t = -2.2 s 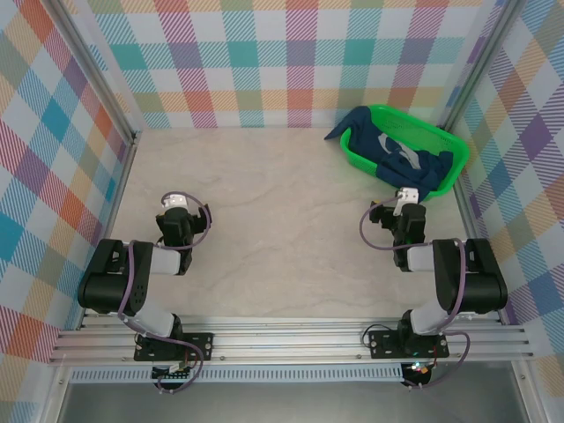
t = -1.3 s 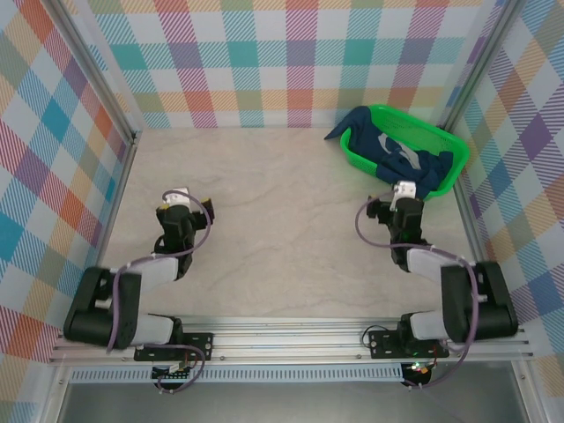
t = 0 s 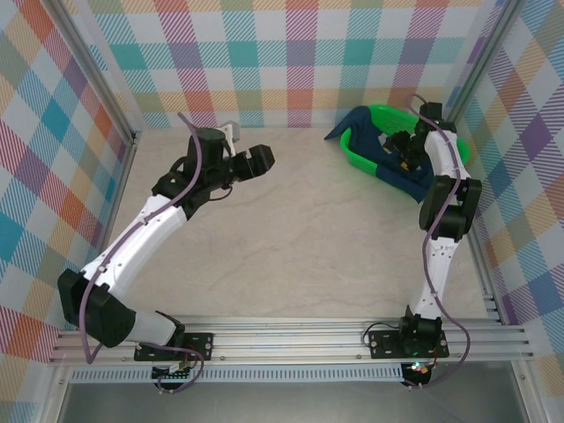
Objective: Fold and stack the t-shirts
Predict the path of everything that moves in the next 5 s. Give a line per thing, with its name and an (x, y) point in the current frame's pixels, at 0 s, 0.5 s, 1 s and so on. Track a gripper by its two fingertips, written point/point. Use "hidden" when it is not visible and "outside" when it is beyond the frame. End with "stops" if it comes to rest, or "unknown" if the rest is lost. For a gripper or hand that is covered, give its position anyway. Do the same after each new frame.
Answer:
navy blue t-shirt: (394, 156) (394, 156) (394, 156) (375, 153) (329, 145) (292, 157) (270, 196) (247, 235) (244, 232) (253, 199) (250, 188)
robot's left gripper: (248, 163)/(271, 156) (242, 162)/(266, 155) (241, 161)/(265, 155) (238, 162)/(262, 155) (222, 163)/(248, 154) (152, 174)/(182, 156) (188, 222)/(209, 211) (232, 267)/(253, 256) (252, 242)/(253, 242) (207, 166)/(207, 165) (165, 153)/(166, 153)
robot's right gripper: (388, 150)/(402, 164) (398, 157)/(410, 169) (395, 165)/(400, 170) (414, 128)/(415, 128) (373, 40)/(374, 41) (222, 151)/(226, 151) (289, 210)/(302, 212) (306, 219)/(321, 223) (307, 214)/(307, 214) (332, 150)/(332, 150) (359, 137)/(359, 137)

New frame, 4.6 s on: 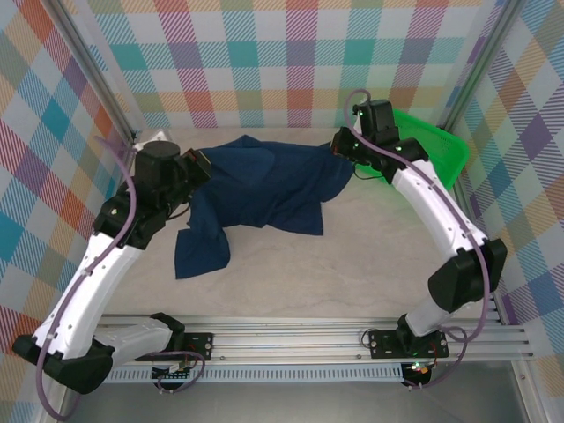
navy blue t-shirt: (256, 191) (248, 187) (255, 193) (258, 198) (257, 201) (256, 205) stops
robot's left gripper: (200, 159)/(201, 159) (160, 152)/(160, 152) (170, 102)/(171, 101) (179, 159)/(197, 146) (195, 244)/(202, 239) (197, 220)/(202, 217) (186, 195)/(202, 187) (192, 280)/(205, 268) (201, 267)/(201, 266) (199, 270)/(199, 269) (199, 257)/(200, 257)
robot's right gripper: (335, 143)/(335, 143) (366, 136)/(366, 136) (338, 111)/(338, 111) (318, 158)/(332, 162) (318, 232)/(323, 233) (319, 210)/(324, 212) (319, 201)/(330, 204) (323, 223)/(337, 227) (329, 228)/(342, 233) (328, 221)/(341, 224) (329, 221)/(342, 225)

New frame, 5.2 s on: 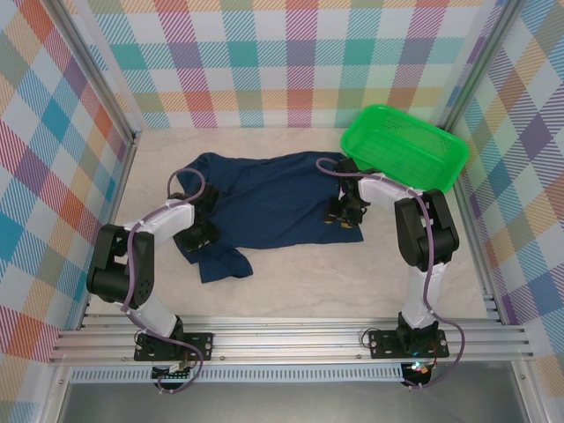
navy blue t-shirt: (256, 206) (256, 206) (256, 206) (256, 206) (256, 204) (256, 201) (249, 179) (207, 185) (195, 138) (190, 78) (222, 168)
robot's left gripper: (194, 250)/(207, 244) (191, 279)/(202, 271) (201, 285)/(208, 279) (195, 269)/(195, 269) (185, 269)/(185, 269) (183, 242)/(183, 242) (144, 147)/(144, 147) (25, 72)/(25, 72) (136, 80)/(137, 80) (63, 19)/(63, 19) (170, 228)/(170, 228)
robot's right gripper: (329, 221)/(342, 224) (333, 219)/(346, 223) (331, 223)/(344, 227) (349, 223)/(362, 230) (354, 237)/(364, 243) (350, 221)/(350, 221) (351, 142)/(351, 142) (371, 108)/(371, 108) (321, 101)/(321, 101) (338, 47)/(338, 47) (331, 176)/(331, 176)

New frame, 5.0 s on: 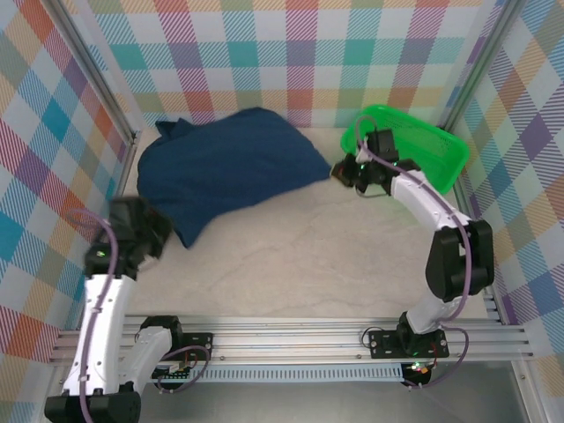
navy blue t-shirt: (222, 168) (222, 196) (228, 200) (234, 204) (240, 208) (239, 208) (236, 209) (224, 212) (232, 210) (249, 194) (247, 193)
robot's left gripper: (168, 225)/(168, 225) (193, 286)/(193, 286) (193, 288)/(193, 288) (192, 287)/(192, 287) (173, 285)/(181, 271) (175, 224)/(179, 217) (166, 199)/(168, 194) (148, 209)/(151, 200) (186, 208)/(191, 202) (208, 176)/(212, 170) (211, 201)/(221, 196)
robot's right gripper: (331, 174)/(331, 174) (337, 231)/(337, 231) (353, 252)/(353, 252) (354, 243)/(354, 243) (355, 240)/(365, 244) (329, 217)/(338, 221) (313, 206)/(322, 210) (301, 201)/(310, 205) (308, 200)/(316, 203) (324, 188)/(332, 192) (327, 188)/(338, 193)

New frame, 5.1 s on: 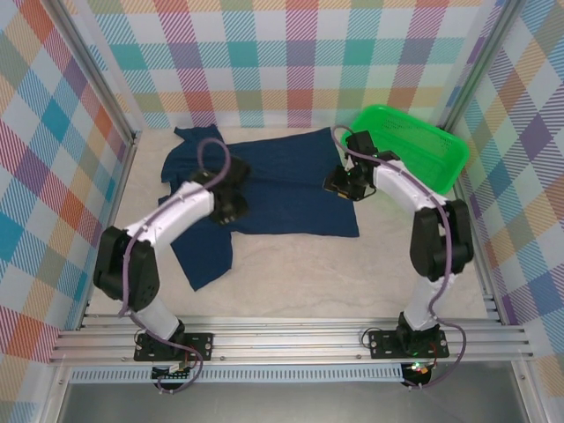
robot's left gripper: (226, 218)/(235, 214) (225, 261)/(235, 260) (228, 260)/(228, 260) (222, 255)/(222, 254) (194, 266)/(207, 257) (191, 290)/(200, 281) (199, 289)/(199, 289) (179, 290)/(179, 290) (178, 291)/(178, 291) (177, 281)/(177, 281) (169, 289)/(169, 289)
robot's right gripper: (328, 188)/(339, 193) (334, 214)/(345, 219) (334, 213)/(345, 218) (334, 214)/(345, 219) (334, 216)/(344, 221) (336, 221)/(346, 227) (338, 222)/(349, 227) (351, 228)/(363, 235) (355, 233)/(363, 238) (357, 231)/(357, 231) (359, 244)/(359, 244)

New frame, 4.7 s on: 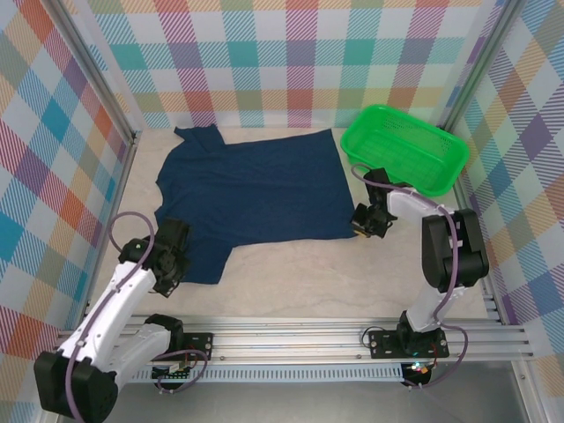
navy blue t-shirt: (244, 197) (247, 206) (249, 213) (249, 204) (249, 198) stops
robot's left gripper: (173, 278)/(173, 278) (165, 285)/(165, 285) (178, 249)/(178, 249) (183, 200)/(183, 200) (172, 187)/(172, 187) (169, 182)/(169, 182) (168, 184)/(169, 184) (168, 183)/(168, 183) (168, 185)/(180, 173) (191, 225)/(196, 218) (192, 222)/(196, 218)
robot's right gripper: (359, 232)/(359, 232) (359, 253)/(359, 253) (358, 246)/(358, 246) (355, 220)/(355, 220) (354, 209)/(354, 209) (352, 203)/(352, 203) (351, 200)/(351, 200) (350, 199)/(350, 199) (344, 190)/(356, 196) (338, 202)/(350, 207) (333, 207)/(345, 213)

